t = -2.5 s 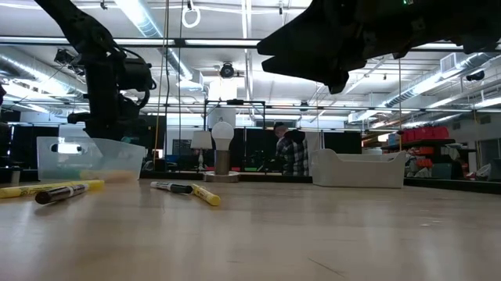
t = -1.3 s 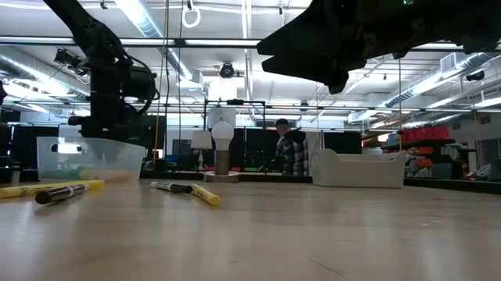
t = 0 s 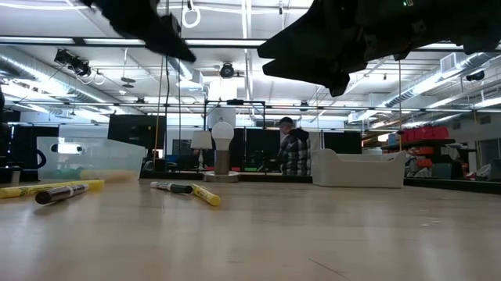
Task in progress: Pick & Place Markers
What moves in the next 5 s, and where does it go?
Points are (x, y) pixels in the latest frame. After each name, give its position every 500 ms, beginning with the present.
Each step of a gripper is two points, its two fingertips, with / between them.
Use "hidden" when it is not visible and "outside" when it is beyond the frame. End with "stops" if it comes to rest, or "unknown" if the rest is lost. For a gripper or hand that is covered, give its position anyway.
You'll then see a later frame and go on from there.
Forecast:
black-capped marker: (171, 187) (171, 187) (171, 187) (174, 187) (156, 173) (207, 111) (255, 73) (296, 54) (354, 24) hidden hidden
yellow marker: (205, 194) (205, 194) (205, 194) (213, 196) (213, 195) (214, 194) (214, 194) (214, 194) (215, 194) (219, 195) (220, 195)
black-capped marker: (62, 193) (62, 193) (62, 193) (62, 193) (61, 193) (78, 193) (111, 195) (143, 194) (172, 191) (188, 190) (190, 190)
yellow marker: (50, 188) (50, 188) (50, 188) (50, 188) (53, 187) (46, 187) (40, 188) stops
robot's left gripper: (194, 59)/(185, 52) (187, 154)/(176, 158) (174, 184)/(159, 187) (155, 201)/(148, 202) (145, 196)/(141, 197) (203, 121)/(201, 121) (263, 69)/(261, 67) (270, 70)/(268, 68) (273, 67)/(269, 62) (274, 72)/(266, 63) (273, 73)/(266, 64)
robot's right gripper: (261, 53)/(265, 69) (261, 53)/(266, 70) (261, 53)/(266, 70) (261, 53)/(266, 70) (261, 53)/(266, 70) (268, 92)/(272, 102) (259, 67)/(266, 77) (273, 30)/(278, 41) (307, 17)/(307, 21) outside outside

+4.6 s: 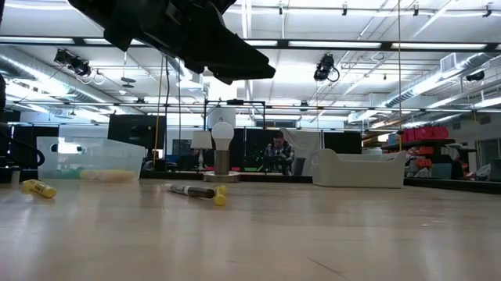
yellow marker: (220, 195) (220, 195) (220, 195) (220, 195) (220, 195) (220, 195) (220, 195) (220, 195) (221, 195) (237, 193) (274, 178)
robot's left gripper: (273, 73)/(266, 64) (273, 73)/(266, 64) (273, 73)/(266, 64) (273, 73)/(266, 64) (273, 73)/(266, 64) (273, 74)/(266, 64) (273, 74)/(266, 64) (230, 109)/(219, 102) (158, 155)/(147, 159) (169, 152)/(165, 155) (175, 148)/(172, 151)
robot's right gripper: outside outside outside outside outside outside outside (305, 65)/(309, 86) (211, 155)/(233, 162) (224, 190)/(240, 190) (254, 212)/(256, 211)

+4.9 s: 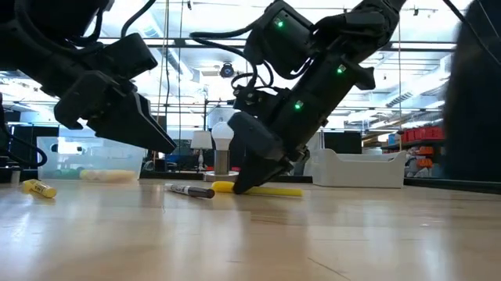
yellow marker: (257, 190) (319, 148) (369, 122) (362, 145) (355, 152) hidden hidden hidden hidden hidden hidden
yellow marker: (40, 188) (40, 188) (40, 188) (40, 188) (40, 188) (40, 188) (40, 188) (40, 188) (62, 187) (80, 185) (83, 184)
robot's left gripper: (175, 148)/(172, 151) (176, 148)/(173, 150) (188, 134)/(187, 133) (191, 133)/(191, 132) (192, 133)/(192, 132) (198, 126)/(198, 123) (192, 90)/(177, 96) (37, 143)/(37, 142) (26, 192)/(51, 184) (81, 179)/(100, 177) (106, 190)/(125, 186)
robot's right gripper: (251, 211)/(255, 209) (294, 159)/(294, 159) (362, 127)/(362, 127) (344, 157)/(344, 156) (338, 163)/(336, 160) (339, 135)/(339, 132) (286, 54)/(286, 55) (306, 65)/(306, 65) (305, 67)/(305, 68) (305, 68)/(305, 70) (304, 71)/(304, 72)

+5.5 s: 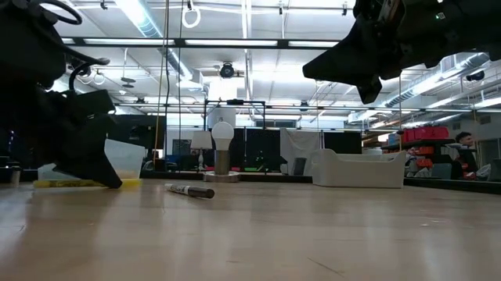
yellow marker: (87, 183) (163, 59) (181, 17) (188, 9) (248, 20) (366, 36) (401, 91) (356, 138) hidden hidden hidden
robot's left gripper: (110, 191)/(113, 191) (191, 80)/(191, 76) outside outside outside (240, 61)/(244, 48) (240, 72)/(246, 60) (241, 79)/(248, 66) (238, 89)/(244, 79) (238, 90)/(244, 81) (191, 109)/(170, 107)
robot's right gripper: (304, 71)/(304, 72) (305, 78)/(304, 80) (210, 25)/(220, 45) outside (216, 43)/(219, 44) (370, 53)/(370, 55) (418, 104)/(419, 103) (370, 157)/(369, 156) (373, 178)/(372, 176) (369, 155)/(367, 150) (327, 84)/(329, 89)

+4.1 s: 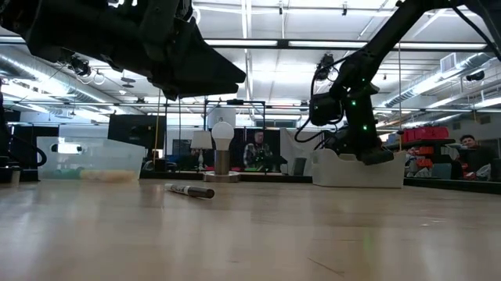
black-capped marker: (190, 190) (190, 190) (190, 190) (190, 190) (187, 191) (184, 191) (218, 133) (251, 74) (271, 53) (296, 64) hidden
robot's left gripper: (238, 89)/(244, 79) (236, 92)/(240, 85) (186, 128)/(165, 129) (192, 169)/(177, 174) (180, 205)/(164, 212) (169, 211)/(166, 212) (247, 131)/(246, 130) (268, 52)/(268, 50) (268, 51)/(268, 49) (267, 64)/(263, 53) (265, 77)/(260, 64)
robot's right gripper: (373, 178)/(371, 175) (363, 143)/(362, 139) (316, 75)/(317, 82) (333, 93)/(331, 105) (320, 89)/(318, 101) (317, 85)/(315, 97) (326, 106)/(323, 116) (302, 22)/(298, 44) (286, 8)/(286, 16) (330, 13)/(330, 16) outside

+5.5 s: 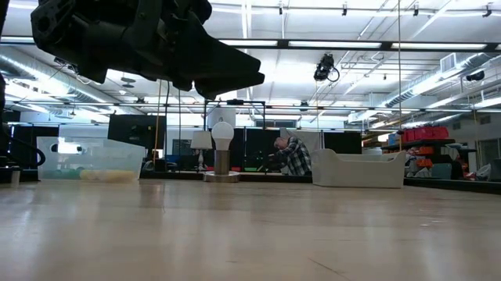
robot's left gripper: (264, 79)/(260, 67) (264, 79)/(260, 67) (264, 79)/(260, 67) (264, 79)/(260, 67) (264, 81)/(260, 69) (264, 86)/(262, 74) (264, 88)/(263, 76) (264, 89)/(263, 76) (246, 73)/(245, 73) (178, 47)/(178, 47) (133, 44)/(133, 44)
robot's right gripper: outside outside outside (387, 31)/(392, 41) (365, 15)/(362, 22) (403, 17)/(403, 17) (397, 65)/(397, 65) (393, 86)/(393, 86) (393, 92)/(392, 94) stops

